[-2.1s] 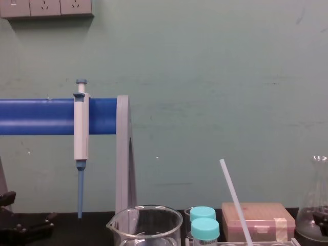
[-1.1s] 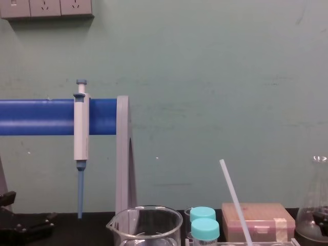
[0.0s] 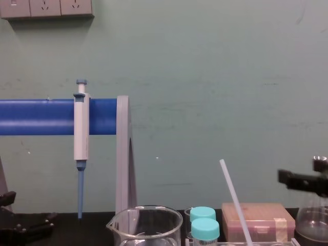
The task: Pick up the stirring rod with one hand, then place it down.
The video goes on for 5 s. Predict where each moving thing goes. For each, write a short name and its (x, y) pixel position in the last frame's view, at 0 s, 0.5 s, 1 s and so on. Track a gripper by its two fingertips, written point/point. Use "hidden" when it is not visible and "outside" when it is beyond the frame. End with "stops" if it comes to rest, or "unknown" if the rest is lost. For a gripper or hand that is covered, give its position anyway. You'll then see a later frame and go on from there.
white translucent stirring rod: (244, 228) (244, 228) (244, 228) (244, 228) (244, 228) (246, 228) (245, 223) (242, 208) (252, 161) (269, 109) (276, 110)
right black gripper: (280, 176)/(315, 165) (226, 174)/(256, 166) (207, 191)/(237, 185) (207, 193)/(237, 187) (213, 192)/(232, 188) (219, 191)/(228, 189) (220, 186)/(224, 184) (218, 170)/(222, 168) (230, 124)/(235, 121) (251, 73)/(257, 71) (259, 73)/(265, 71)

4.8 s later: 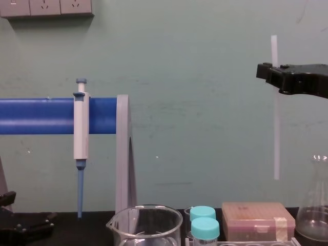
white translucent stirring rod: (276, 108) (276, 114) (276, 119) (276, 124) (276, 128) (274, 137) (264, 154) (255, 174) (247, 192) (246, 210) (247, 219)
right black gripper: (259, 71)/(265, 69) (258, 77)/(264, 75) (257, 83)/(263, 81) (257, 87)/(263, 85) (256, 91)/(262, 89) (254, 98)/(259, 96) (243, 116)/(249, 113) (234, 134)/(240, 132) (226, 153)/(231, 150) (223, 170)/(228, 167) (224, 177)/(230, 175)

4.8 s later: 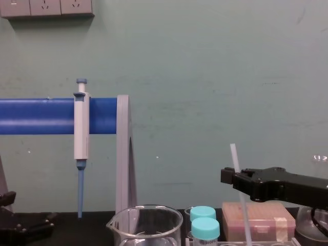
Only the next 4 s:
white translucent stirring rod: (246, 217) (248, 221) (244, 223) (241, 225) (239, 229) stops
right black gripper: (223, 176)/(229, 173) (225, 180)/(231, 177) (221, 180)/(232, 175) (216, 182)/(234, 174) (212, 183)/(238, 173) (271, 169)/(307, 159) (290, 201)/(327, 193) (291, 199)/(327, 191) (291, 198)/(327, 190)

